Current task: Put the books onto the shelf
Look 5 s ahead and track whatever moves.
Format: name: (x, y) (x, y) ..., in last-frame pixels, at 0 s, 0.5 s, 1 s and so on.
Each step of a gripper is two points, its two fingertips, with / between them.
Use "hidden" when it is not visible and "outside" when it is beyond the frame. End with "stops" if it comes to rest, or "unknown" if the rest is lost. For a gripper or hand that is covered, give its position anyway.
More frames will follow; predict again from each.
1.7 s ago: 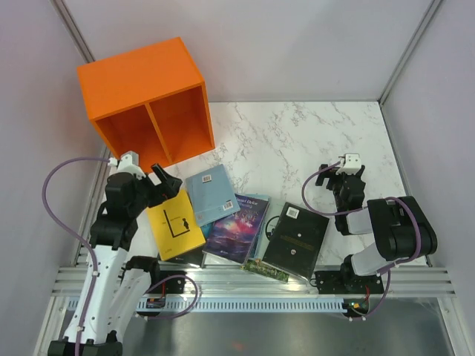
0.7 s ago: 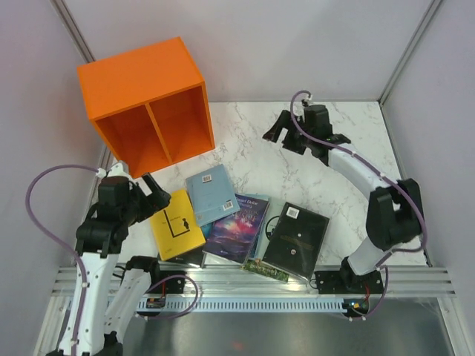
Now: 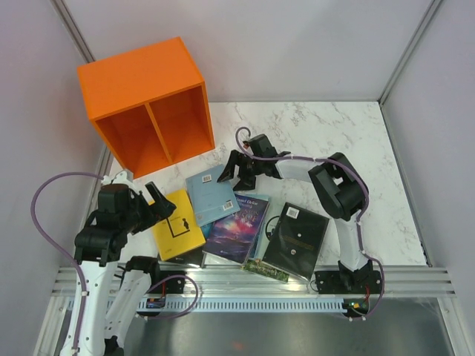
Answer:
light blue book: (212, 194) (216, 190) (220, 186) (218, 173) (217, 160) (216, 153) (213, 144) (183, 109) (139, 82) (103, 76) (110, 91)
robot's left gripper: (152, 218)/(174, 206) (151, 223)/(173, 211) (151, 221)/(174, 208) (168, 198)/(187, 188) (183, 180)/(193, 172) (195, 171)/(196, 166) (203, 162)/(203, 162) (181, 123)/(182, 121) (114, 81)/(115, 79) (99, 87)/(100, 85) (81, 104)/(93, 86)
robot's right gripper: (219, 181)/(234, 189) (210, 189)/(215, 192) (219, 179)/(221, 180) (218, 151)/(219, 152) (219, 150)/(219, 152) (218, 142)/(218, 144) (215, 139)/(215, 141) (221, 117)/(220, 134) (251, 118)/(251, 134) (251, 131)/(253, 147) (250, 133)/(253, 149)

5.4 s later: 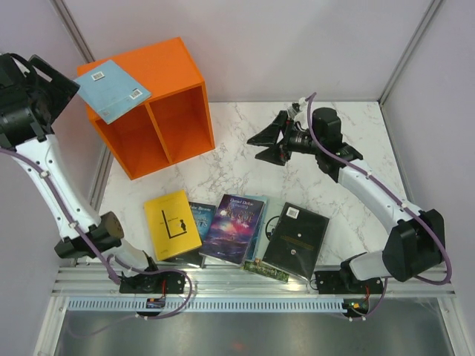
purple Robinson Crusoe book: (232, 229) (232, 229) (233, 227) (233, 224) (232, 222) (235, 219) (243, 218) (240, 213) (237, 211) (237, 211) (232, 199)
teal ocean-cover book: (238, 227) (238, 227) (238, 227) (238, 227) (238, 227) (241, 226) (249, 226) (257, 226) stops
black book with barcode: (296, 240) (296, 240) (296, 240) (296, 240) (296, 240) (298, 241) (306, 245) (312, 248) stops
pale grey-green book: (280, 233) (280, 233) (280, 233) (280, 233) (280, 233) (282, 234) (289, 236) (295, 238) stops
robot's left gripper: (61, 106)/(78, 84) (158, 149)/(178, 138) (205, 224)/(223, 219) (213, 223)/(230, 218) (205, 219)/(224, 215) (218, 219)/(234, 215) (233, 212)/(233, 212) (224, 206)/(232, 202) (218, 205)/(229, 200) stops
robot's right gripper: (249, 142)/(256, 155) (257, 198)/(276, 206) (254, 203)/(269, 209) (248, 211)/(260, 216) (253, 215)/(265, 220) (256, 218)/(269, 223) (259, 219)/(273, 223) (265, 214)/(280, 218) (259, 194)/(273, 200) (255, 187)/(267, 192) (245, 183)/(246, 185)

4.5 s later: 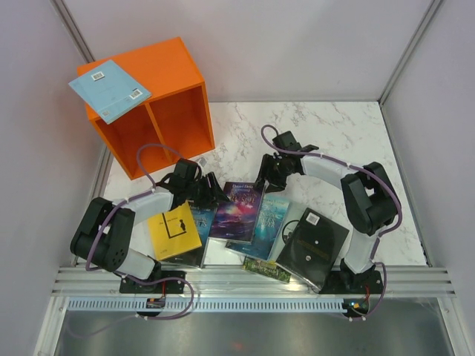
purple Robinson Crusoe book: (237, 211) (231, 198) (226, 184) (221, 171) (218, 162) (215, 154) (186, 123) (127, 74) (104, 74) (103, 80) (107, 86)
robot's left gripper: (218, 205)/(229, 200) (218, 206)/(228, 201) (203, 189)/(212, 183) (201, 183)/(209, 180) (201, 182)/(204, 181) (206, 181)/(207, 181) (182, 147)/(185, 145) (123, 93)/(125, 89) (107, 88)/(108, 84) (109, 94)/(109, 90) (103, 107)/(108, 86)
robot's right gripper: (255, 187)/(266, 191) (244, 183)/(245, 184) (246, 169)/(248, 171) (235, 139)/(236, 142) (234, 132)/(234, 134) (231, 125)/(231, 127) (238, 116)/(237, 133) (245, 129)/(245, 146) (247, 134)/(247, 151) (244, 136)/(245, 153) (243, 137)/(244, 154)

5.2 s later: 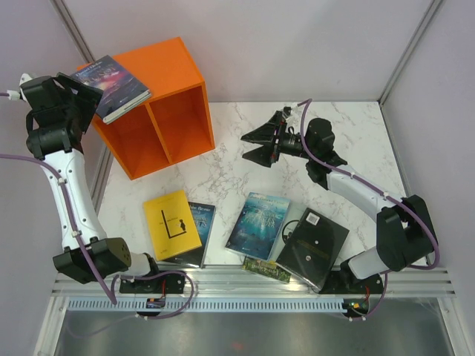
yellow book: (172, 225) (172, 225) (172, 225) (172, 225) (171, 225) (170, 225) (188, 216) (201, 190) (200, 171) (198, 162) (200, 151)
robot's left gripper: (90, 113)/(100, 91) (83, 149)/(96, 125) (136, 215)/(149, 194) (150, 230)/(161, 210) (150, 235)/(162, 215) (150, 233)/(162, 214) (144, 207)/(157, 188) (162, 188)/(173, 172) (173, 177)/(181, 165) (182, 170)/(184, 164) (193, 163)/(193, 162)
robot's right gripper: (242, 139)/(243, 155) (218, 161)/(229, 172) (199, 196)/(215, 204) (189, 192)/(204, 199) (172, 194)/(184, 201) (176, 198)/(177, 198) (198, 192)/(198, 192) (221, 152)/(221, 153) (217, 144)/(218, 144) (216, 137)/(216, 138) (220, 126)/(219, 134)

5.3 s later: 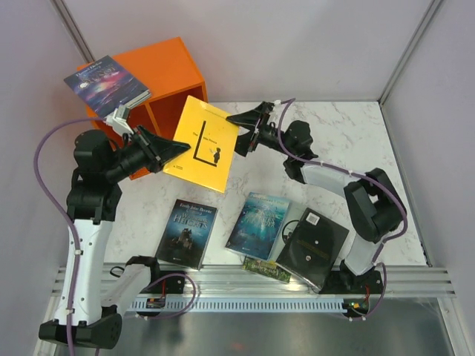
yellow book: (202, 144) (149, 102) (97, 61) (100, 69) (104, 77) (107, 85) stops
robot's left gripper: (187, 146)/(188, 144) (144, 67)/(145, 65) (90, 67)/(90, 64) (101, 83)/(101, 80) (94, 94)/(94, 85) (78, 101)/(81, 74) (68, 88)/(77, 64) (143, 107)/(143, 106) (131, 127)/(131, 127) (116, 130)/(116, 130) (108, 130)/(108, 130)
robot's right gripper: (226, 120)/(221, 140) (240, 138)/(238, 157) (240, 138)/(238, 158) (239, 141)/(238, 160) (239, 143)/(238, 163) (239, 145)/(238, 164) (238, 150)/(240, 169) (240, 159)/(243, 178) stops

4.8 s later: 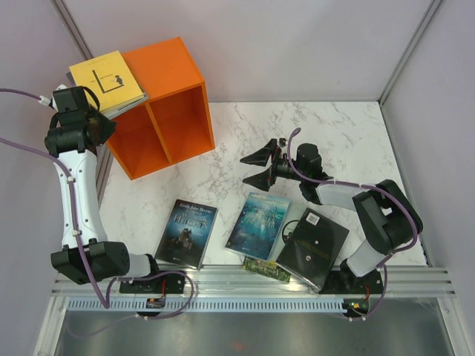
dark blue Wuthering Heights book: (186, 234) (186, 234) (186, 234) (186, 234) (186, 234) (190, 233) (199, 231) (205, 219) (207, 193) (209, 167) (210, 163)
robot's left gripper: (111, 129)/(111, 129) (100, 132)/(100, 132) (83, 139)/(84, 138) (130, 186)/(142, 172) (161, 222)/(175, 211) (166, 230)/(179, 221) (182, 233)/(192, 223) (189, 211)/(198, 201) (189, 188)/(198, 179) (198, 179)/(200, 176) (199, 178)/(200, 175)
robot's right gripper: (241, 161)/(244, 180) (242, 162)/(245, 180) (242, 163)/(246, 181) (223, 176)/(236, 187) (213, 212)/(233, 217) (200, 222)/(220, 228) (195, 220)/(207, 229) (213, 220)/(217, 222) (213, 167)/(216, 170) (210, 158)/(211, 162) (211, 156)/(212, 159)

